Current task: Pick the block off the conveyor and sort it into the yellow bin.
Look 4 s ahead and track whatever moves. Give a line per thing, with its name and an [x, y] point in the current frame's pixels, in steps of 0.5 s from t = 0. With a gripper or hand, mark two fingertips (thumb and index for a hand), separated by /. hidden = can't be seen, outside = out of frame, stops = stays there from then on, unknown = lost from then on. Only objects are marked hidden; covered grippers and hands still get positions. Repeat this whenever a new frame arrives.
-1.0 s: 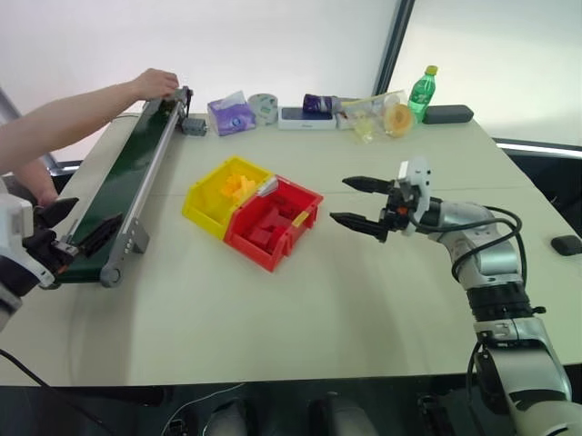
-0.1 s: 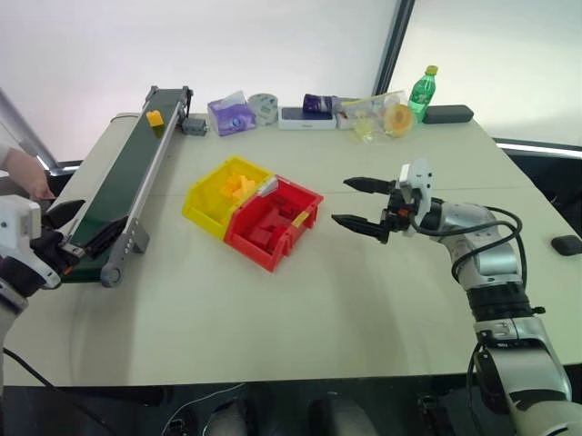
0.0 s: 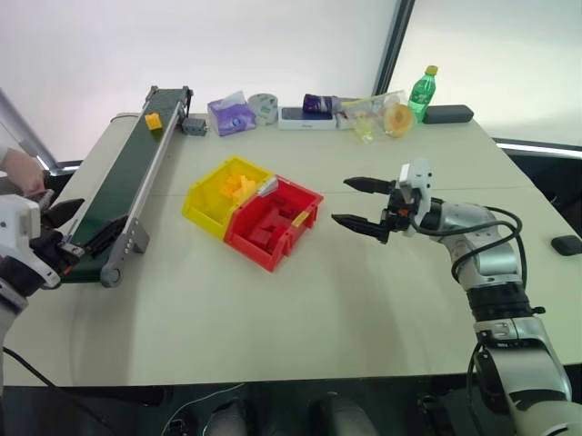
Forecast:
yellow toy block: [153, 121] [144, 139] [135, 159] [121, 183] [106, 212] [93, 242] [148, 219] [204, 197] [229, 193]
left gripper: [85, 200]/[127, 215] [59, 225]/[106, 232] [25, 250]/[78, 248] [33, 244]/[86, 242] [53, 236]/[104, 235] [75, 234]/[119, 233] [134, 212]/[170, 210] [193, 189]/[221, 188] [210, 178]/[246, 176]
hand on the left: [27, 195]/[44, 193] [15, 188]/[28, 196] [13, 184]/[30, 191] [14, 184]/[31, 190] [15, 184]/[31, 190] [16, 184]/[33, 189] [19, 184]/[36, 188] [22, 183]/[39, 187] [25, 182]/[41, 185]

